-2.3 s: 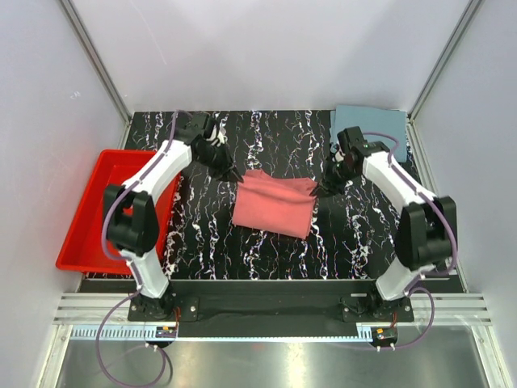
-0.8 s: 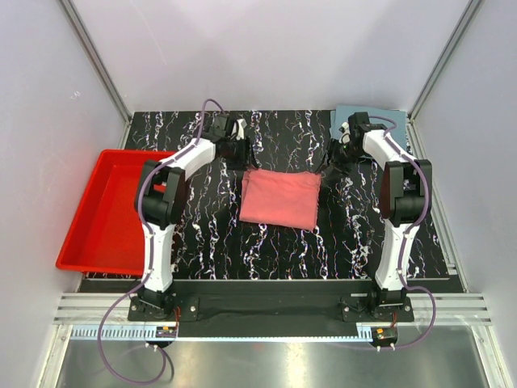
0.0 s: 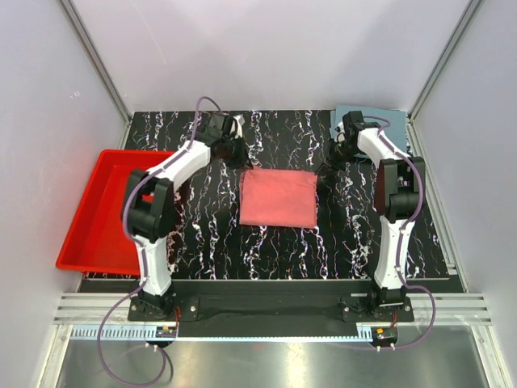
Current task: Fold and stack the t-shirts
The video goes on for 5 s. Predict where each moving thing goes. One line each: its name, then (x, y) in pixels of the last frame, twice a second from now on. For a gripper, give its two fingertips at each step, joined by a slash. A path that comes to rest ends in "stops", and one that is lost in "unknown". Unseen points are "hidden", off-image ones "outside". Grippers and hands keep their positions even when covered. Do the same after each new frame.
pink t-shirt: (278, 197) (269, 189) (267, 186) (267, 186) (268, 184) (268, 183) (268, 183) (264, 184) (261, 182) (286, 171) (308, 153)
robot's left gripper: (251, 167)/(251, 167) (242, 161)/(242, 161) (230, 158)/(239, 155) (232, 154)/(238, 152) (230, 168)/(236, 165) (217, 171)/(225, 168) (214, 201)/(222, 199) (211, 206)/(219, 203) (210, 212)/(219, 210) (217, 224)/(226, 223) (223, 221)/(232, 221)
robot's right gripper: (317, 175)/(317, 175) (309, 160)/(309, 160) (304, 155)/(311, 159) (295, 158)/(296, 158) (295, 163)/(295, 163) (295, 149)/(315, 155) (294, 163)/(310, 169) (284, 170)/(296, 174) (286, 172)/(286, 172) (308, 156)/(308, 156) (335, 120)/(335, 120)

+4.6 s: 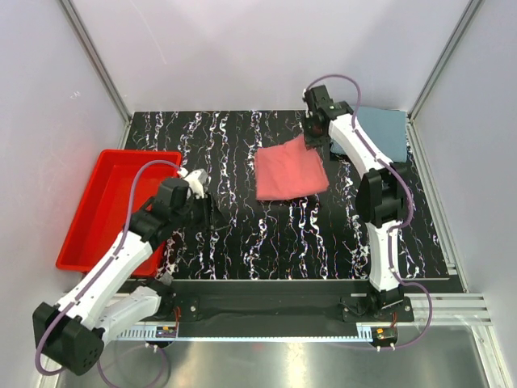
pink t-shirt: (290, 170) (311, 151) (332, 131) (343, 121) (347, 119) (352, 119) (357, 123) (361, 127) (364, 129) stops
robot's left gripper: (219, 223)/(228, 222) (224, 221)/(233, 220) (228, 221)/(236, 220) (231, 218)/(239, 218) (232, 218)/(240, 217) (233, 218)/(241, 217) (234, 219)/(242, 218) (234, 220)/(242, 219) (235, 216)/(243, 215) (236, 218)/(244, 217) (233, 206)/(245, 204)
robot's right gripper: (311, 148)/(311, 148) (340, 119)/(340, 119) (350, 100)/(350, 100) (352, 96)/(352, 96) (356, 93)/(356, 93) (365, 93)/(365, 93) (376, 95)/(376, 95) (383, 107)/(383, 107) (388, 118)/(388, 118) (389, 115)/(413, 115) (370, 83)/(395, 92)

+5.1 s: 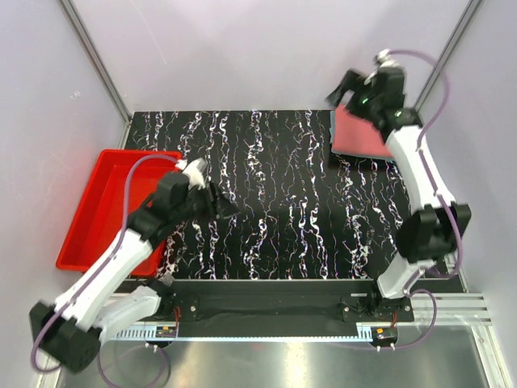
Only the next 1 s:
robot's left gripper: (227, 213)/(239, 210) (218, 244)/(225, 240) (223, 253)/(230, 245)
robot's right gripper: (330, 100)/(353, 109) (321, 202)/(336, 210) (318, 242)/(328, 258)

